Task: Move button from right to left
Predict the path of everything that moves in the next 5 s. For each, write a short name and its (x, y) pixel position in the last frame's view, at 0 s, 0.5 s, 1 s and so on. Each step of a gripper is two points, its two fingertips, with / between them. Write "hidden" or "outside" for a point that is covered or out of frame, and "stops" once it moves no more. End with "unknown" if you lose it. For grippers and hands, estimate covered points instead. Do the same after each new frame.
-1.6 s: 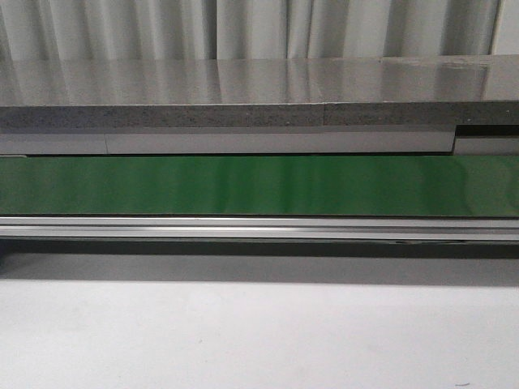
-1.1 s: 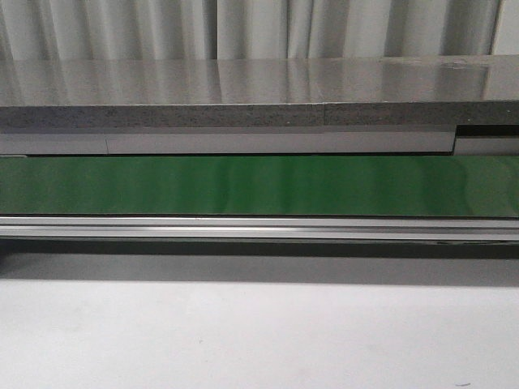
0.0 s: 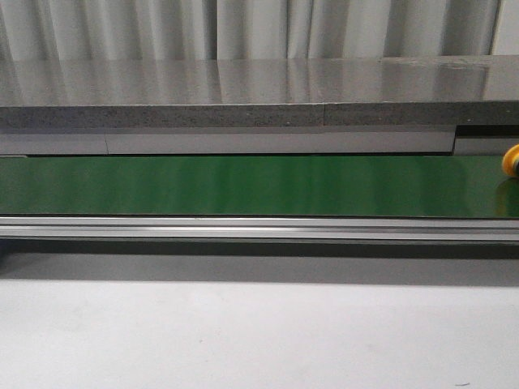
yellow and black push button: (516, 163) (500, 176) (470, 175) (432, 175) (396, 175) (359, 175) (321, 175) (283, 175) (249, 175) (214, 175) (179, 174)

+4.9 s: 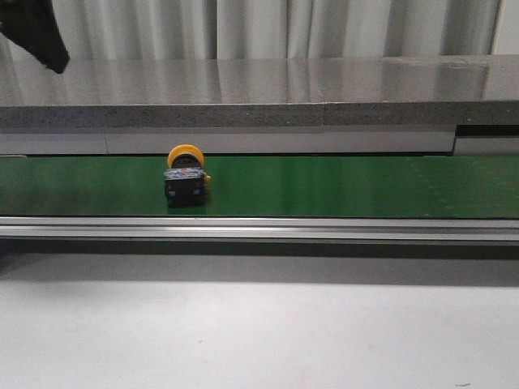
yellow and black push button: (187, 174) (151, 174) (116, 174) (73, 152) (27, 116) hidden hidden hidden hidden hidden hidden
black gripper: (0, 77)/(62, 71) (26, 127)/(98, 121) (53, 177)/(133, 171) (44, 172)/(112, 168) (13, 131)/(52, 128) outside outside outside outside outside outside

